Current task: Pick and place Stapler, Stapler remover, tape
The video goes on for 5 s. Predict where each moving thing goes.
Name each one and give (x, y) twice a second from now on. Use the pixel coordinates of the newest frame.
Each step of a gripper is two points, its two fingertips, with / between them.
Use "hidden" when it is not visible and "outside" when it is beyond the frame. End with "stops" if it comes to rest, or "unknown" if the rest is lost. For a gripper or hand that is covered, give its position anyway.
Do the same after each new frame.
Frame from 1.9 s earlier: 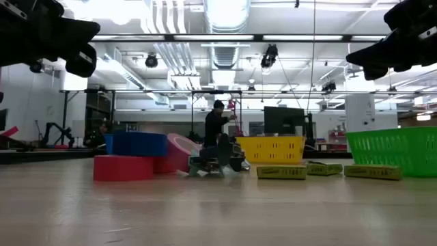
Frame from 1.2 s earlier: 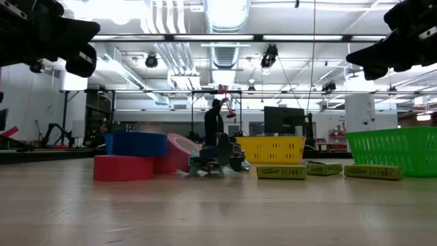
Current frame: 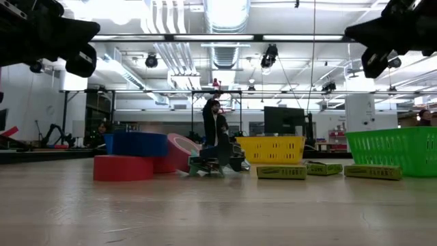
small yellow staple box: (324, 169) (324, 169) (324, 169) (324, 169) (324, 169) (324, 169) (324, 169) (323, 169) (315, 153) (323, 129) (354, 91)
robot's left gripper: (96, 40)/(95, 39) (96, 40)/(95, 40) (96, 40)/(95, 40) (96, 41)/(95, 40) (96, 41)/(95, 40) (96, 44)/(95, 43) (97, 46)/(96, 46) stops
robot's right gripper: (344, 34)/(344, 34) (321, 53)/(320, 62) (292, 89)/(300, 110) (298, 119)/(309, 132) (314, 153)/(319, 152) (316, 157)/(324, 157) (323, 172)/(331, 169) (321, 172)/(327, 169) (308, 158)/(312, 158) (326, 129)/(327, 132) (356, 89)/(356, 93)

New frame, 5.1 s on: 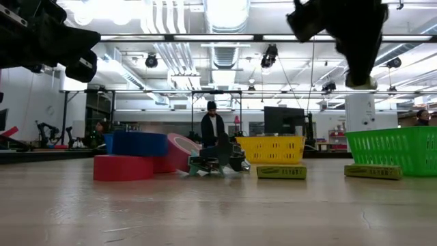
small yellow staple box: (361, 83) (399, 91) (417, 120) hidden hidden hidden hidden hidden hidden hidden hidden
robot's right gripper: (362, 83)/(363, 87) (392, 94)/(404, 94) (411, 128)/(429, 128) (405, 142)/(423, 142) (400, 140)/(420, 139) (342, 98)/(355, 109) (336, 131)/(338, 134) (351, 152)/(352, 148) (355, 162)/(356, 158) (357, 168)/(360, 164) (345, 160)/(346, 162)

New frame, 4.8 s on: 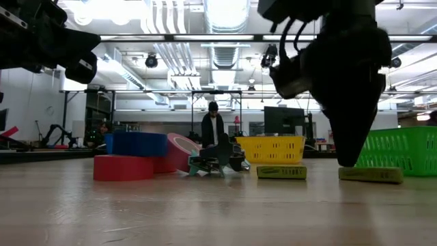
small yellow staple box: (371, 175) (371, 176) (372, 176) (371, 176) (370, 176) (370, 176) (373, 174) (367, 140) (378, 100) (402, 105) hidden
robot's right gripper: (349, 164)/(351, 165) (356, 164)/(356, 165) (377, 197)/(372, 190) (360, 162)/(358, 161) (362, 158)/(358, 157) (367, 181)/(361, 174) (367, 186)/(362, 182) (351, 147)/(345, 146) (378, 100)/(369, 99) (404, 111)/(394, 108) (418, 132)/(408, 129)

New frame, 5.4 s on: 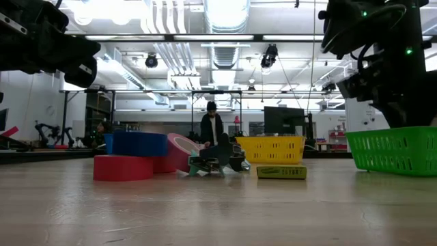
small yellow staple box: (281, 172) (281, 172) (281, 172) (281, 172) (281, 172) (281, 172) (281, 172) (294, 168) (313, 128) (352, 98) hidden
robot's right gripper: (415, 144)/(405, 142) (416, 147)/(403, 144) (397, 115)/(384, 115) (325, 95)/(318, 102) (300, 139)/(290, 140) (292, 172)/(281, 168) (289, 175)/(281, 170) (297, 174)/(291, 171) (317, 130)/(311, 131) (361, 90)/(357, 91) (393, 118)/(390, 117)

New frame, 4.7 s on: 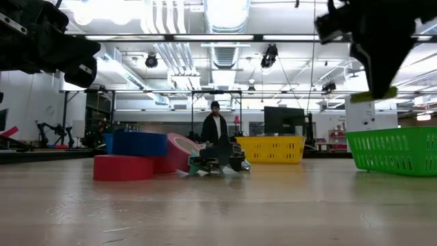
robot's right gripper: (378, 97)/(375, 97) (405, 132)/(402, 130) (404, 144)/(402, 142) (407, 149)/(405, 147) (407, 148)/(404, 145) (373, 114)/(373, 115) (312, 80)/(315, 90) (269, 66)/(277, 78) (253, 122)/(266, 127) (239, 144)/(254, 147) (237, 149)/(252, 152)

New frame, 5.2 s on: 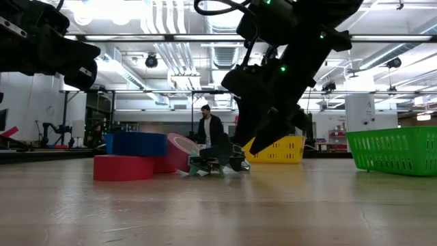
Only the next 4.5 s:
light teal staple remover: (237, 162) (237, 162) (237, 162) (237, 162) (237, 158) (238, 148) (239, 137) (261, 126) (271, 128) (281, 137)
robot's right gripper: (237, 149)/(252, 152) (238, 150)/(251, 153) (238, 150)/(249, 153) (239, 155)/(248, 158) (242, 157)/(245, 158) (240, 153)/(240, 153) (240, 131)/(240, 131) (263, 109)/(263, 109) (272, 119)/(272, 119) (284, 130)/(284, 130)

